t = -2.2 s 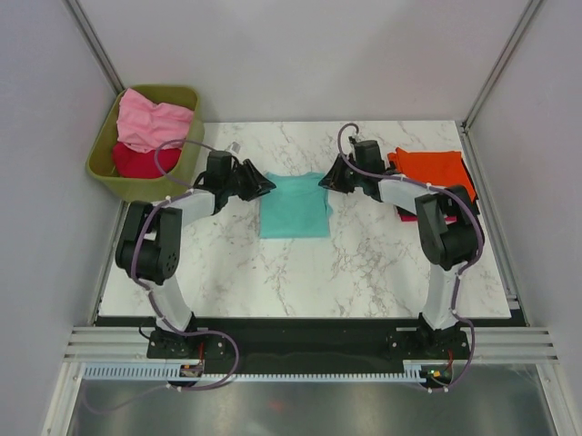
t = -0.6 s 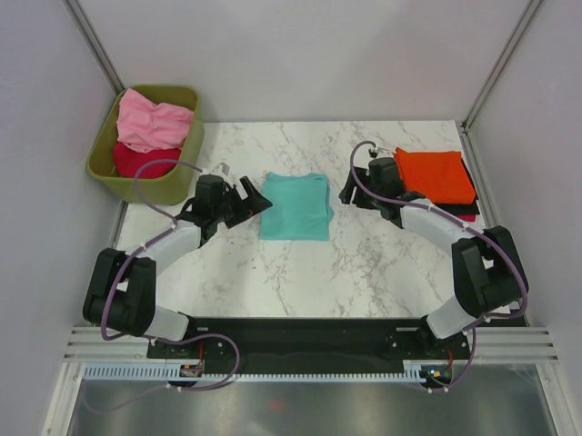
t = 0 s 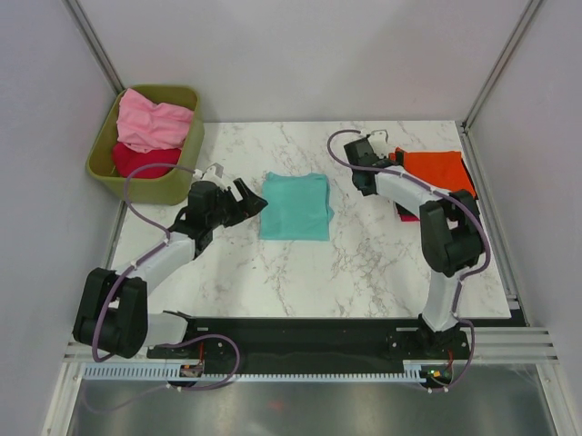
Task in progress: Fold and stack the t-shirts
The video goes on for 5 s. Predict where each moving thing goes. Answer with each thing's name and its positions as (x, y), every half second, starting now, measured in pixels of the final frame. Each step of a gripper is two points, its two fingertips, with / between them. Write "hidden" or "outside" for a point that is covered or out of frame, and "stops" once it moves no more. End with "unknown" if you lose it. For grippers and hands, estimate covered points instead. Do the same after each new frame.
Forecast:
orange folded t-shirt: (435, 177) (435, 177) (435, 177) (435, 177) (433, 177) (425, 179) (412, 181) stops
black folded t-shirt: (434, 187) (434, 187) (434, 187) (434, 187) (432, 187) (425, 189) (412, 191) stops
crimson folded t-shirt: (436, 193) (436, 193) (436, 193) (436, 193) (434, 194) (427, 195) (414, 196) stops
robot's left gripper: (246, 211)/(266, 202) (248, 212)/(267, 204) (248, 214)/(267, 206) (249, 214)/(268, 206) (249, 215)/(268, 206) (250, 215)/(269, 207) (248, 217)/(269, 207) (246, 213)/(266, 202) (251, 206)/(270, 195) (263, 192)/(280, 182) (269, 191)/(277, 187)
robot's right gripper: (376, 183)/(403, 181) (395, 197)/(416, 190) (398, 198)/(404, 196) (376, 196)/(396, 189) (405, 198)/(418, 195) (403, 199)/(404, 199) (370, 198)/(385, 196) (329, 181)/(355, 183) (315, 197)/(337, 199) (313, 185)/(328, 187) (310, 188)/(319, 188)

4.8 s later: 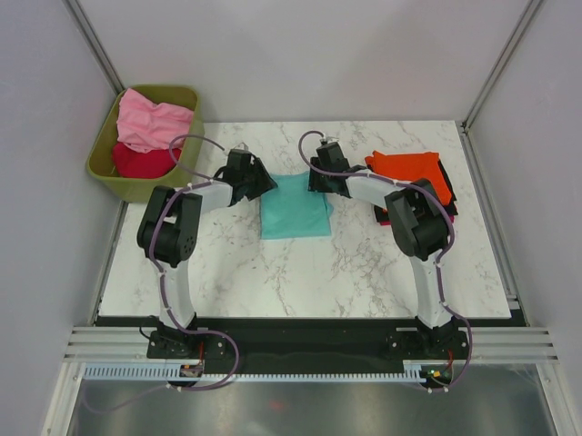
teal t-shirt: (296, 205) (294, 206) (302, 214) (316, 217) (372, 201) (415, 187) (413, 179) stops
robot's left gripper: (265, 192)/(277, 186) (276, 189)/(276, 189) (279, 200)/(279, 200) (293, 201)/(293, 201) (357, 185)/(357, 185) (396, 172)/(396, 172) (407, 159)/(407, 159) (381, 160)/(389, 158) (371, 154)/(388, 151) (390, 146)/(390, 146) (384, 162)/(384, 162)
robot's right gripper: (310, 187)/(323, 188) (312, 188)/(312, 188) (315, 195)/(315, 195) (329, 190)/(329, 190) (393, 171)/(393, 171) (434, 156)/(434, 156) (440, 152)/(440, 152) (424, 153)/(433, 159) (442, 137)/(455, 148) (429, 164)/(429, 164) (434, 169)/(434, 169)

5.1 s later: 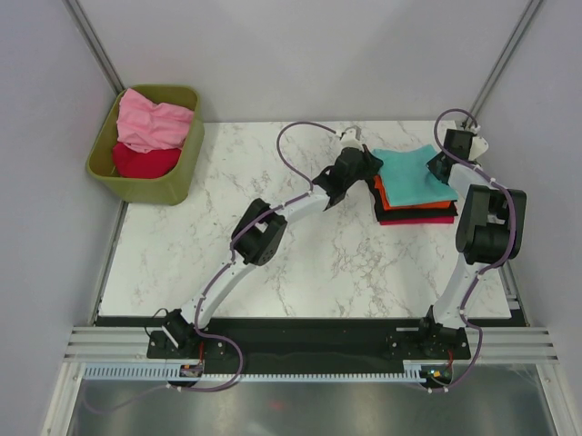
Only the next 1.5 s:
robot's left gripper: (382, 163)/(382, 163) (369, 163)/(377, 162) (313, 161)/(338, 159) (252, 216)/(277, 215)
robot's right gripper: (435, 169)/(435, 169) (439, 147)/(451, 158) (395, 156)/(423, 168) (375, 196)/(403, 201)

